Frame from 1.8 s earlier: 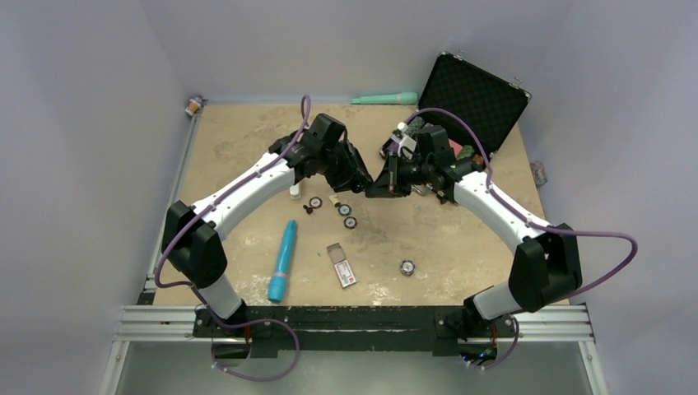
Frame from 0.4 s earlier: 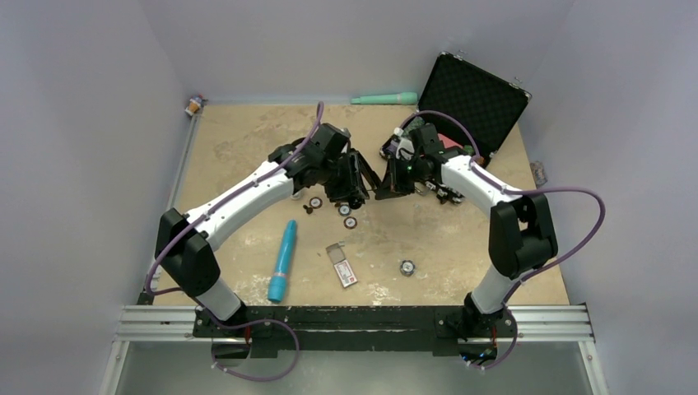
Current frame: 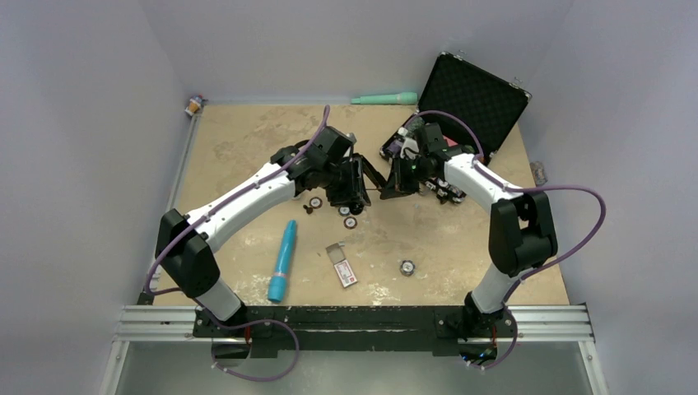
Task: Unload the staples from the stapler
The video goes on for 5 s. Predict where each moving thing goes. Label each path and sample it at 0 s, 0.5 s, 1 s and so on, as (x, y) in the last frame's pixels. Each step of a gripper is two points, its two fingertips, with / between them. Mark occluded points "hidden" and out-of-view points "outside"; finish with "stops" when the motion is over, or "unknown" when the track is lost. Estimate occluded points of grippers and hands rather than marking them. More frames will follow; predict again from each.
black stapler: (364, 178) (352, 189) (350, 188) (360, 171) (374, 147) (376, 143) (372, 143) (368, 144) (367, 142) (376, 155) (379, 161)
silver staple strip: (373, 190) (389, 191) (409, 201) (418, 208) stops
robot's left gripper: (357, 206)/(370, 204) (346, 211)/(358, 210) (338, 208)/(350, 207) (353, 183)/(362, 181) (370, 165)/(374, 162) (372, 161)/(375, 158) (366, 161)/(371, 161) (336, 172)/(355, 171) (273, 193)/(306, 191) (233, 229)/(269, 226) (227, 240)/(261, 237)
robot's right gripper: (382, 196)/(382, 196) (400, 191)/(400, 191) (384, 176)/(399, 179) (386, 158)/(388, 153) (380, 153)/(373, 142) (373, 147)/(367, 140) (364, 144)/(362, 143) (360, 146)/(360, 145) (362, 143)/(364, 143) (376, 166)/(382, 167) (373, 166)/(380, 166)

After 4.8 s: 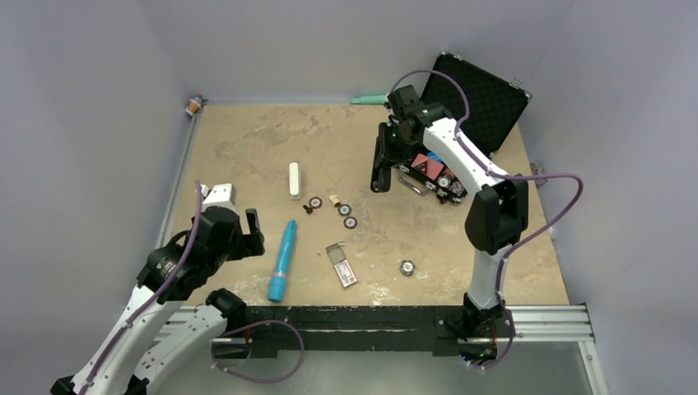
black stapler: (381, 159) (375, 165) (369, 172) (366, 175) stops
robot's right gripper: (378, 166)/(384, 167) (367, 171)/(373, 170) (367, 175)/(373, 174) (361, 174)/(371, 173) (356, 171)/(371, 169) (370, 153)/(386, 152) (400, 185)/(413, 187) (409, 196)/(422, 201) (405, 198)/(421, 203) (406, 199)/(424, 207) (409, 204)/(423, 210)

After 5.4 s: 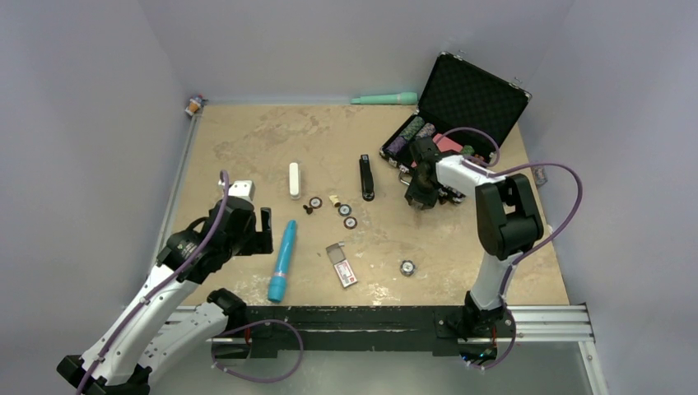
silver staple strip: (418, 208) (418, 208) (418, 208) (417, 208) (412, 209) (398, 207) (373, 201) (347, 213) (337, 232) (332, 247) (332, 252)
robot's right gripper: (412, 203)/(422, 207) (413, 203)/(420, 205) (414, 203)/(419, 205) (415, 204)/(418, 205) (410, 205)/(413, 206) (402, 202)/(405, 202) (375, 198)/(378, 199) (348, 211)/(350, 211) (334, 229)/(336, 228) (331, 244)/(333, 243) (331, 251)/(333, 250)

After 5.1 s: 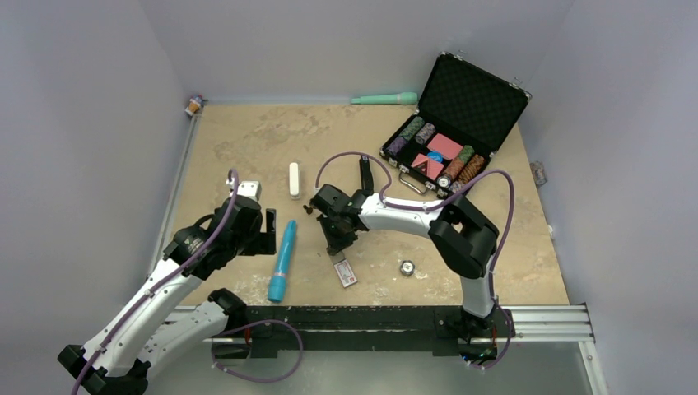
robot's right gripper: (332, 252)/(334, 251) (332, 252)/(336, 250) (328, 247)/(335, 244) (334, 227)/(343, 224) (361, 247)/(363, 246) (341, 260)/(343, 259) (343, 251)/(349, 247) (342, 228)/(349, 224) (340, 232)/(343, 229) (346, 239)/(346, 239) (348, 247)/(348, 247)

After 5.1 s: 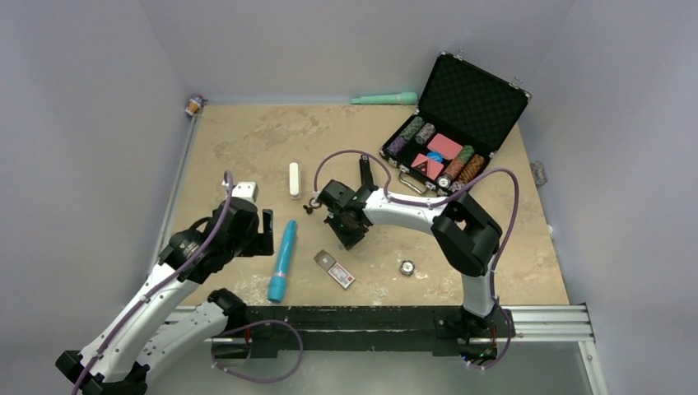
robot's right gripper: (348, 247)/(348, 247) (340, 242)/(347, 238) (340, 244)/(347, 239) (340, 244)/(347, 240) (338, 245)/(345, 240) (338, 248)/(345, 243) (339, 247)/(343, 244) (340, 247)/(343, 245) (337, 251)/(340, 249) (330, 259)/(332, 257) (326, 264)/(329, 262)

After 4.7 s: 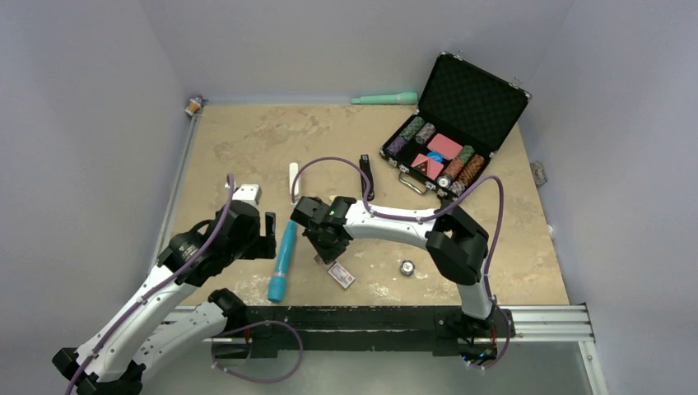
robot's left gripper: (244, 241)/(274, 243) (243, 241)/(273, 243) (242, 241)/(273, 243) (242, 241)/(273, 243) (246, 242)/(276, 246) (286, 247)/(311, 259) (309, 251)/(327, 260) (315, 247)/(325, 253) (320, 250)/(326, 253) (322, 253)/(323, 254) (325, 244)/(325, 244)
robot's right gripper: (328, 261)/(331, 259) (326, 264)/(329, 262) (325, 267)/(332, 262) (321, 257)/(328, 252) (363, 251)/(372, 248) (378, 242)/(387, 240) (382, 232)/(392, 230) (382, 227)/(391, 225) (385, 224)/(393, 221) (383, 219)/(390, 216) (383, 218)/(390, 215)

